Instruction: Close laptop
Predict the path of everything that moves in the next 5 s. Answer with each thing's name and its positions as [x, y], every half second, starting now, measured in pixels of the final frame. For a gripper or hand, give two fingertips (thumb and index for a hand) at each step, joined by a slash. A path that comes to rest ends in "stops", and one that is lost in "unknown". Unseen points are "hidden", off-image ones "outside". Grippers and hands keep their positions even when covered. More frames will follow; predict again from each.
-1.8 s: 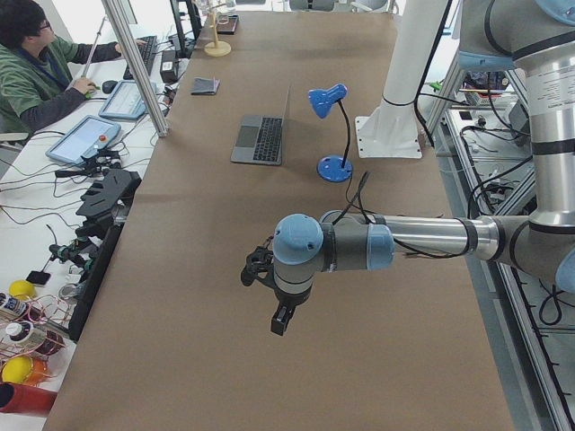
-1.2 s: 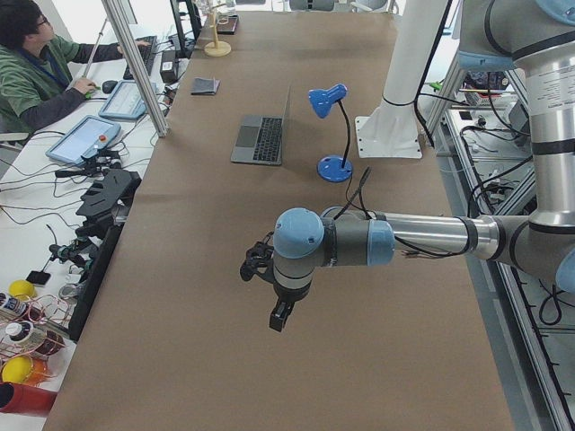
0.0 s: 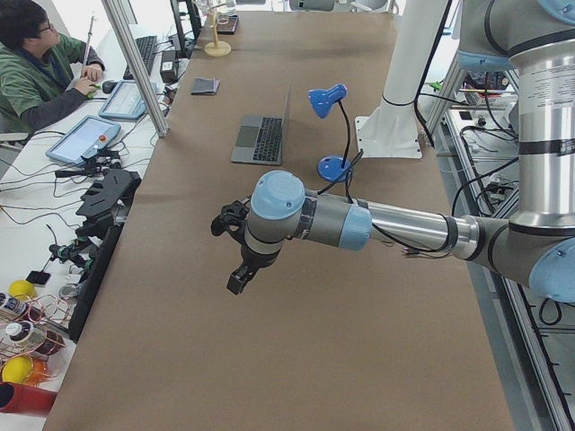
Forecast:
thin metal reacher stick: [88, 51] [89, 52] [73, 49] [56, 45] [54, 43] [61, 42] [66, 41] stops
hand on the left: [84, 71]/[90, 77] [84, 71]/[90, 77] [61, 66]/[63, 75] [34, 60]/[34, 72] [28, 58]/[25, 68] [31, 57]/[27, 63] [35, 57]/[30, 61] [40, 60]/[39, 68] [42, 61]/[44, 72] stops
hand on the right: [92, 82]/[96, 87] [92, 82]/[96, 87] [86, 80]/[91, 85] [79, 77]/[86, 83] stops
robot's left gripper: [237, 287]/[261, 261] [235, 260]/[260, 236] [232, 245]/[260, 225] [228, 228]/[252, 207] [235, 213]/[254, 190] [255, 182]/[268, 159] [270, 160]/[275, 148] [286, 147]/[286, 147] [296, 137]/[296, 137] [296, 131]/[296, 131] [294, 129]/[294, 129]
robot's right gripper: [301, 9]/[297, 2] [302, 11]/[298, 5] [302, 13]/[298, 7] [294, 19]/[291, 14] [290, 40]/[289, 38] [302, 59]/[301, 57] [312, 70]/[312, 70] [317, 76]/[317, 76] [316, 83]/[316, 83] [311, 89]/[311, 89] [301, 86]/[301, 86]

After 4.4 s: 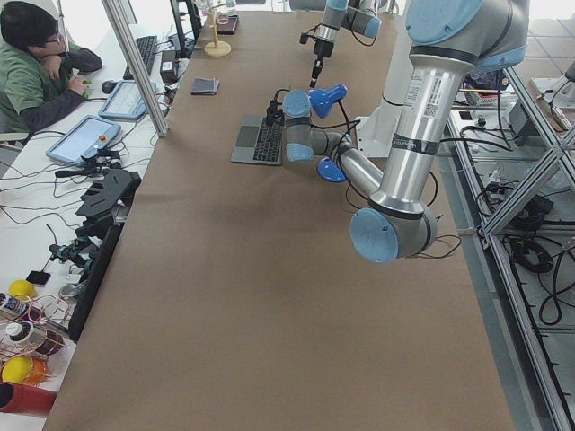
robot's left gripper: [296, 131]/[296, 131] [295, 129]/[295, 129] [285, 131]/[285, 131] [274, 131]/[274, 131] [261, 135]/[261, 135] [244, 144]/[244, 144] [237, 152]/[237, 152] [241, 143]/[241, 143] [245, 158]/[250, 146] [230, 207]/[245, 187] [226, 293]/[247, 266]
robot's right gripper: [312, 89]/[312, 89] [303, 86]/[303, 86] [296, 89]/[296, 89] [285, 89]/[285, 89] [268, 93]/[268, 93] [260, 107]/[260, 107] [256, 111]/[256, 111] [253, 101]/[253, 101] [257, 77]/[259, 72] [275, 40]/[275, 31] [293, 19]/[292, 10]

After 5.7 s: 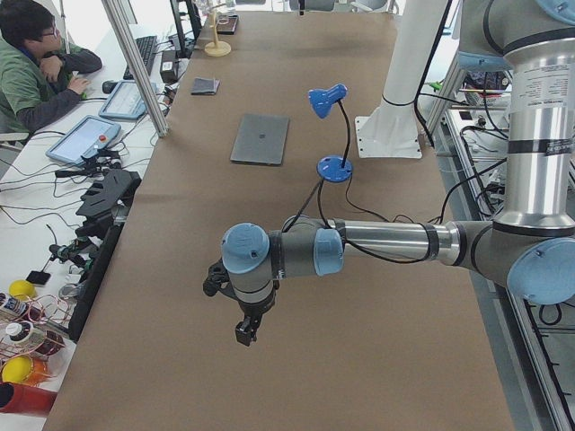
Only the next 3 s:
hand on the left: [43, 63]/[45, 76] [39, 62]/[39, 71] [52, 67]/[51, 76] [66, 74]/[65, 82] [81, 80]/[80, 88] stops
robot's left gripper: [257, 338]/[274, 306] [269, 340]/[285, 308] [273, 342]/[288, 309] [276, 345]/[291, 311] stops

